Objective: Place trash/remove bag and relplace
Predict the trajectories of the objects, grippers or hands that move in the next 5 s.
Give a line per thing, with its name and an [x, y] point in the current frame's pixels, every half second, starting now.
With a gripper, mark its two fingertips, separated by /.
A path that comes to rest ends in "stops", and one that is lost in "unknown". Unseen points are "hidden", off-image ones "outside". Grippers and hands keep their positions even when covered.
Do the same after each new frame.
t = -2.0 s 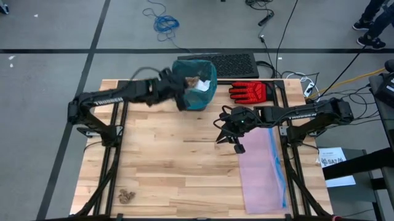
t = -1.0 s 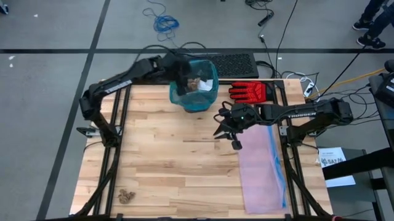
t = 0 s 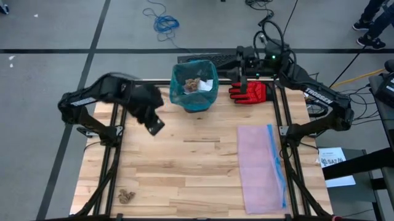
crumpled brown paper: [126, 196] hidden hidden hidden hidden hidden hidden [145, 182] [145, 182] hidden hidden
robot's left gripper: [159, 127]/[159, 127] [151, 169]/[151, 169] [142, 214]/[144, 214] [126, 212]/[132, 213] [124, 204]/[130, 205] [126, 198]/[131, 200] [156, 179]/[156, 179] [167, 139]/[167, 139] [155, 174]/[155, 175] [145, 188]/[150, 190] [148, 189]/[152, 191]
robot's right gripper: [217, 72]/[217, 68] [216, 80]/[215, 76] [218, 85]/[217, 82] [220, 91]/[218, 88] [220, 101]/[218, 97] stops

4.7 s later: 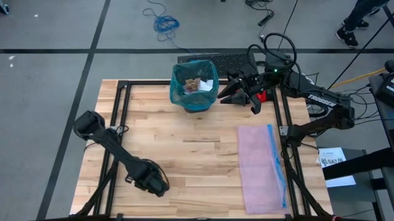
crumpled brown paper: hidden hidden [150, 110] [176, 76] [190, 76] [198, 86] [200, 97] [198, 112] stops
small grey trash bin: [194, 88] [194, 88] [194, 88] [194, 88] [194, 88] [195, 90] [198, 99] [200, 113] stops
teal trash bag: [194, 85] [194, 85] [194, 85] [194, 85] [194, 85] [195, 87] [198, 99] [200, 113] stops
robot's left gripper: [145, 188]/[150, 189] [160, 184]/[160, 185] [168, 142]/[168, 142] [179, 78]/[179, 78] [195, 85]/[195, 85] [191, 80]/[194, 82] [194, 105]/[194, 105] [189, 86]/[189, 86] [157, 85]/[157, 85] [158, 93]/[158, 93] [159, 96]/[159, 96]
robot's right gripper: [220, 101]/[217, 97] [220, 101]/[218, 97] [220, 100]/[218, 97] [213, 84]/[212, 81] [209, 69]/[210, 67] [213, 63]/[214, 61] [216, 62]/[217, 60] [216, 70]/[217, 67] [226, 88]/[227, 86] [218, 94]/[218, 94] [218, 92]/[219, 92]

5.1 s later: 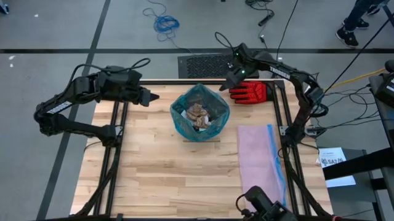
robot's left gripper: [159, 96]/[159, 96] [159, 96]/[159, 96] [158, 94]/[158, 94] [162, 97]/[162, 97] [168, 90]/[171, 91] [154, 107]/[157, 107] [164, 112]/[164, 112] [148, 90]/[148, 90] [162, 88]/[162, 88] [176, 79]/[176, 79] [180, 83]/[180, 83]
robot's right gripper: [219, 90]/[220, 91] [214, 100]/[215, 101] [211, 93]/[211, 93] [210, 91]/[210, 91] [209, 93]/[209, 93] [210, 91]/[210, 91] [210, 91]/[210, 91] [207, 100]/[207, 100] [205, 105]/[205, 105] [204, 92]/[206, 88] [222, 91]/[226, 87]

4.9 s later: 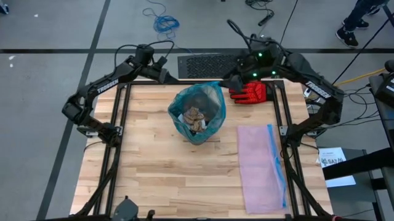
robot's right gripper: [218, 85]/[222, 80] [218, 130]/[222, 125] [215, 145]/[218, 143] [219, 141]/[220, 140] [220, 133]/[223, 132] [213, 126]/[218, 124] [208, 123]/[208, 122] [204, 117]/[204, 117] [214, 130]/[215, 129] [213, 143]/[213, 142] [209, 138]/[210, 138]

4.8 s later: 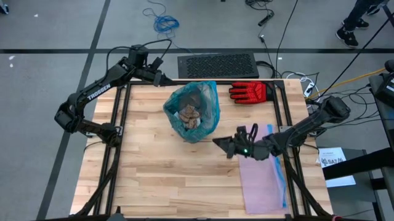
robot's left gripper: [177, 84]/[177, 84] [176, 86]/[176, 86] [176, 86]/[176, 86] [176, 86]/[176, 86] [176, 84]/[176, 84] [167, 77]/[167, 77] [161, 72]/[161, 72] [161, 76]/[161, 76] [138, 94]/[138, 94] [136, 92]/[136, 92] [163, 92]/[163, 92]
robot's right gripper: [213, 139]/[213, 139] [212, 141]/[213, 140] [211, 133]/[215, 130] [206, 122]/[206, 121] [202, 106]/[202, 106] [205, 92]/[205, 92] [200, 97]/[201, 97] [204, 83]/[209, 80] [208, 77]/[212, 73] [214, 73]/[216, 69] [214, 73]/[215, 69]

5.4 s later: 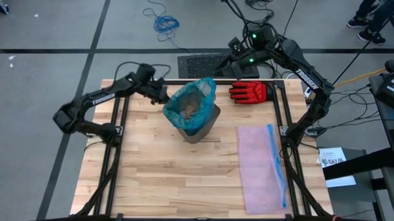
crumpled brown paper: [188, 112] [195, 121] [201, 128] [203, 129] stops
small grey trash bin: [193, 114] [198, 121] [203, 127] [205, 127] stops
teal trash bag: [190, 105] [197, 113] [203, 119] [205, 119] [207, 120] stops
robot's left gripper: [175, 104]/[175, 104] [174, 116]/[174, 116] [169, 111]/[171, 111] [184, 116]/[185, 116] [183, 103]/[183, 103] [171, 105]/[171, 105] [177, 104]/[177, 104] [184, 106]/[184, 106] [188, 108]/[187, 108] [191, 106]/[191, 105] [190, 90]/[190, 90]
robot's right gripper: [214, 74]/[215, 70] [214, 75]/[215, 71] [213, 76]/[215, 72] [212, 79]/[213, 75] [212, 79]/[213, 75] [213, 80]/[213, 75] [212, 81]/[213, 77] stops

